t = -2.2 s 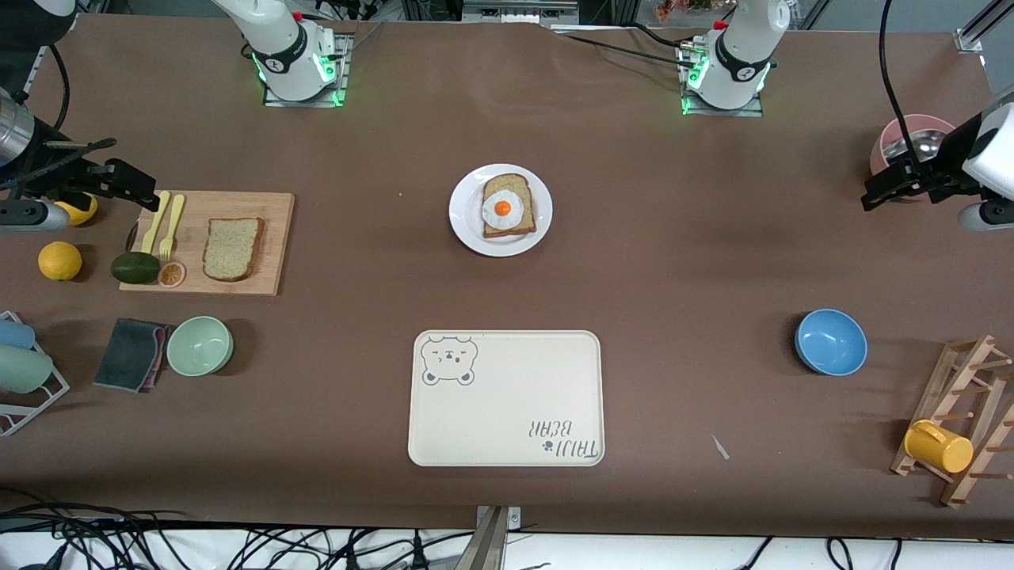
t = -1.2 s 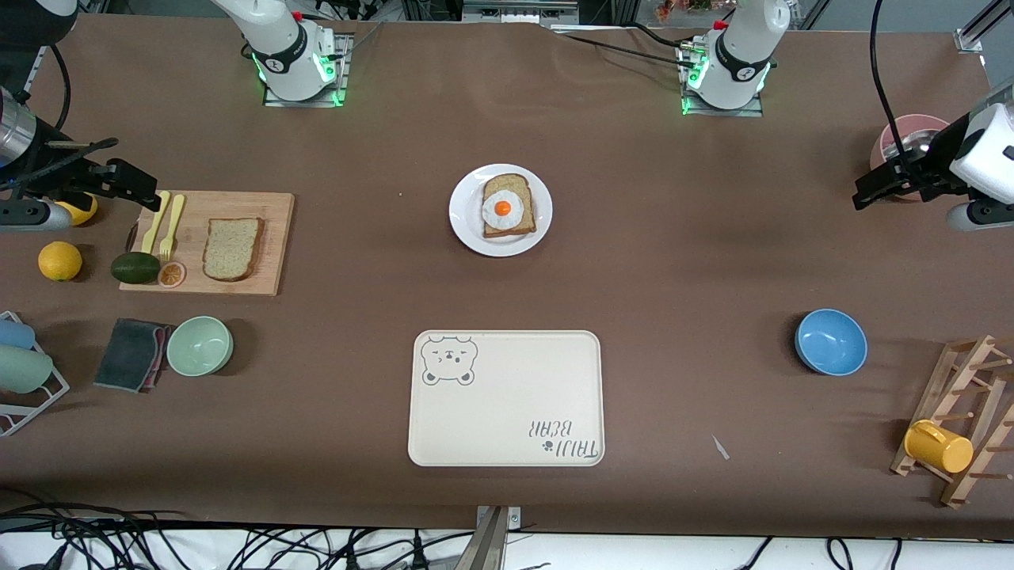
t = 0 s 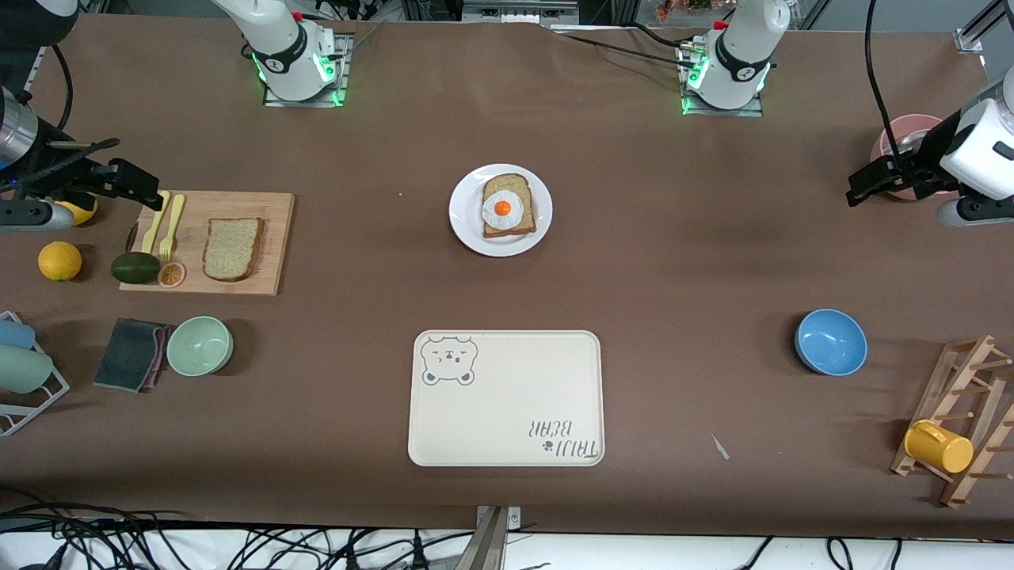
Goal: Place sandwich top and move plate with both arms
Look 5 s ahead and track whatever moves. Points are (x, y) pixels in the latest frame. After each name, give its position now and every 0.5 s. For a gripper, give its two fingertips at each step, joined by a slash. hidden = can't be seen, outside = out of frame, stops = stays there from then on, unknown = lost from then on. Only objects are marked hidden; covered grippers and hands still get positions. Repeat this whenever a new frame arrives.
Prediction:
robot's right gripper: (95, 204)/(157, 204) (118, 198)/(177, 198) (170, 229)/(222, 233) (207, 245)/(254, 256) (225, 261)/(266, 272) (230, 264)/(260, 272) (239, 268)/(248, 270) (235, 269)/(242, 271) (247, 265)/(254, 267) (338, 241)/(344, 243) (451, 207)/(457, 209)

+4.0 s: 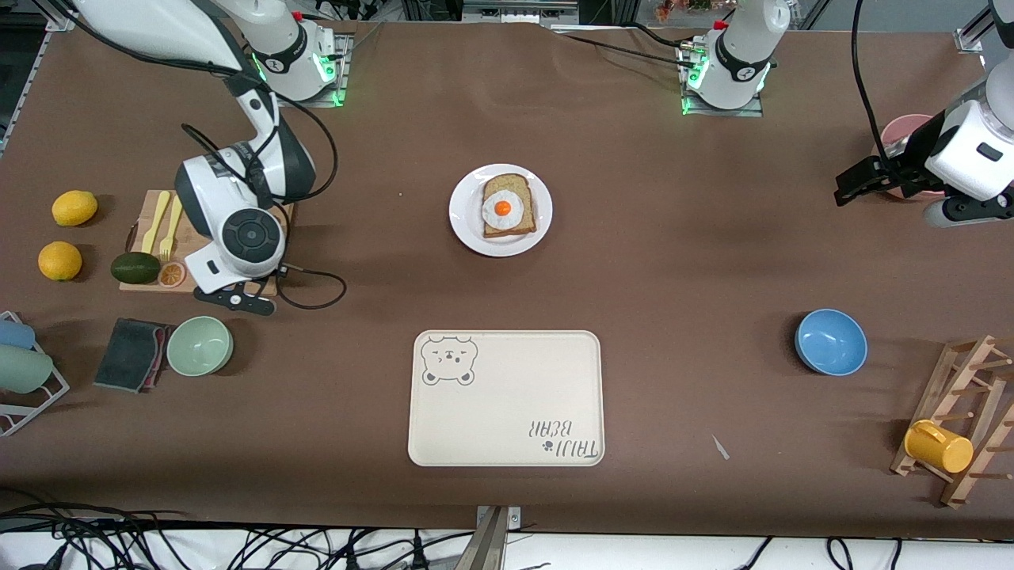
robot's left gripper: (839, 199)/(900, 191) (839, 199)/(900, 191) (838, 198)/(899, 191) (836, 197)/(897, 190) (832, 196)/(893, 189) (828, 195)/(888, 189) (815, 195)/(872, 191) (795, 204)/(844, 201) (778, 222)/(813, 223) (758, 230)/(771, 237) (749, 249)/(752, 256)
robot's right gripper: (246, 265)/(253, 267) (336, 242)/(343, 243) (450, 207)/(456, 209) (506, 215)/(512, 216) (496, 215)/(524, 223) (458, 232)/(503, 243) (344, 258)/(396, 266) (191, 261)/(248, 257) (87, 210)/(147, 210) (67, 207)/(126, 208) (71, 209)/(131, 210)

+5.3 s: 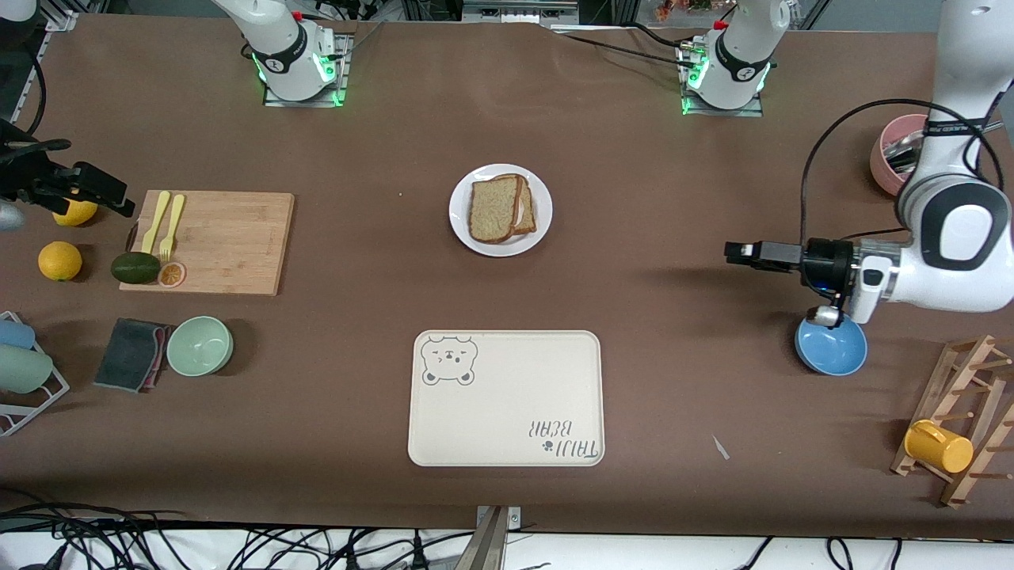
robot's left gripper: (724, 248)/(726, 255) (675, 240)/(679, 251) (637, 221)/(643, 236) (589, 210)/(599, 228) (565, 196)/(576, 217) (546, 187)/(560, 207) (538, 185)/(553, 203) (533, 197)/(548, 214) (534, 207)/(543, 216) stops

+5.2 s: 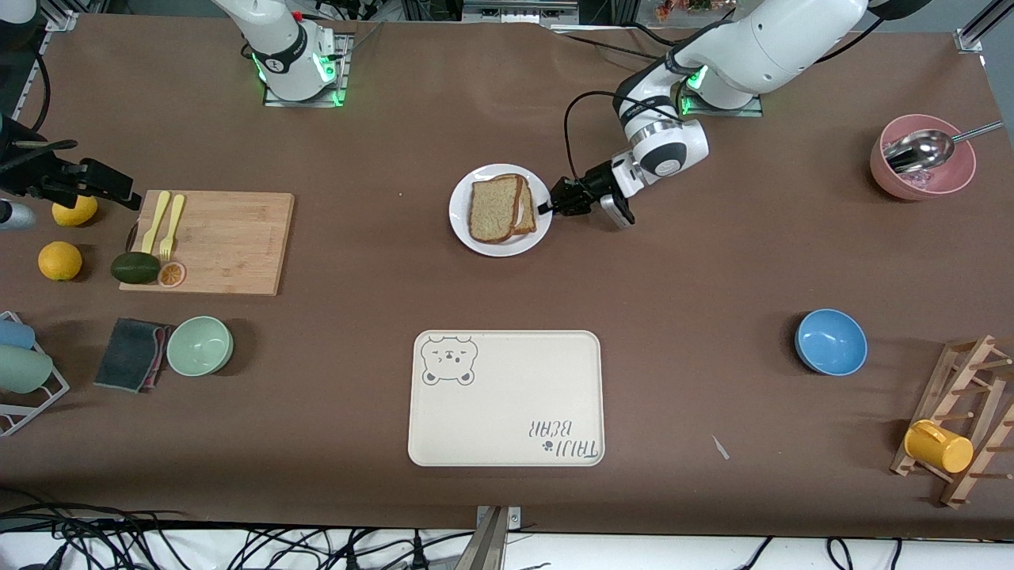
plain bread slice: (494, 209) (494, 209) (494, 215) (499, 242) (499, 276) (510, 323) (524, 366) (529, 390) (525, 394) stops
white round plate: (501, 209) (501, 209) (501, 216) (505, 243) (505, 275) (517, 320) (530, 362) (535, 385) (531, 389) stops
bread slice with fried egg: (509, 206) (509, 206) (510, 212) (515, 237) (517, 268) (528, 312) (541, 353) (546, 376) (542, 379) stops
robot's left gripper: (539, 211)/(543, 214) (539, 212)/(540, 212) (540, 216)/(541, 217) (546, 239)/(547, 240) (546, 266)/(547, 267) (560, 310)/(561, 311) (576, 353)/(576, 353) (571, 371)/(572, 371) (569, 373)/(570, 373) (569, 380)/(578, 379) (574, 381)/(588, 380)

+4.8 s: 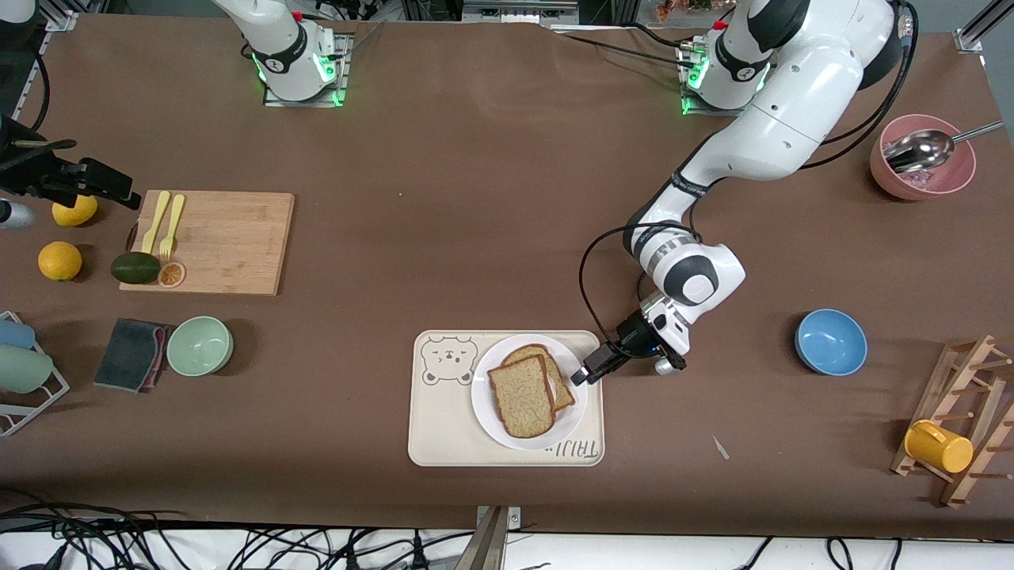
robot's left gripper: (573, 382)/(587, 381) (576, 374)/(592, 374) (615, 368)/(634, 372) (632, 370)/(651, 373) (669, 366)/(689, 371) (703, 348)/(722, 351) (737, 307)/(766, 311) (805, 251)/(848, 254) (854, 197)/(908, 195) (876, 163)/(937, 162) (886, 161)/(948, 160)

